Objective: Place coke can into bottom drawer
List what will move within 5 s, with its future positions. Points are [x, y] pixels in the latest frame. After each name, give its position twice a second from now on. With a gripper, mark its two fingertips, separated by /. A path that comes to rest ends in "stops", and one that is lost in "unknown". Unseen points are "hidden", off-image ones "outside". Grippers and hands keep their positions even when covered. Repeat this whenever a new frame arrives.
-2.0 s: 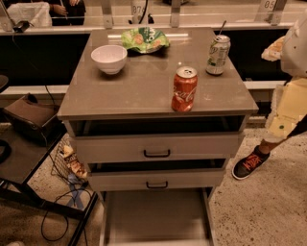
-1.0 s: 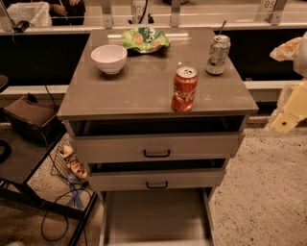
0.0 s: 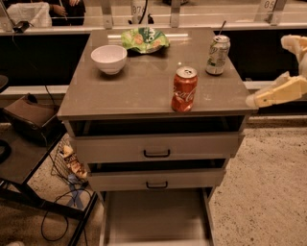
red coke can: [184, 89] [184, 89] [184, 89] [184, 89] [184, 89] [184, 90] [183, 90] [183, 89] [183, 91] [186, 104] [189, 138]
robot gripper: [248, 101]/[283, 40] [236, 98]/[276, 47] [231, 97]/[272, 49] [213, 102]/[251, 60] [190, 106]/[224, 66] [173, 104]/[203, 70] [167, 90]/[189, 72] [168, 87]/[188, 71] [168, 89]/[189, 72] [170, 103]/[191, 83] [171, 138]/[191, 114]

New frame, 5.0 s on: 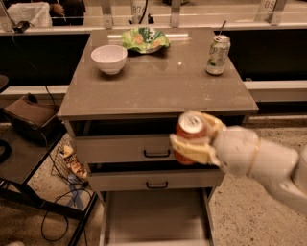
red coke can: [189, 138] [205, 172] [208, 185] [206, 188] [203, 192] [196, 208] [186, 222] [181, 221] [166, 217] [154, 219] [142, 221]
robot gripper: [171, 138]/[191, 114] [189, 173]/[206, 150] [193, 188]/[209, 165] [192, 193]/[206, 171] [190, 198]/[202, 177] [185, 214]/[193, 194] [178, 231]/[182, 210] [172, 229]/[177, 210] [157, 225]/[161, 207] [146, 226]/[149, 209] [135, 230]/[136, 212]

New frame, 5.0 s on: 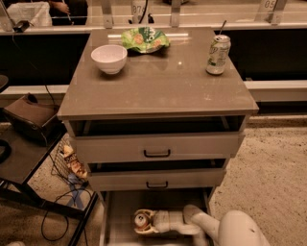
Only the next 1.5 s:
robot gripper: [135, 230]/[136, 212] [134, 230]/[135, 212] [133, 232]/[134, 213] [137, 241]/[135, 208]

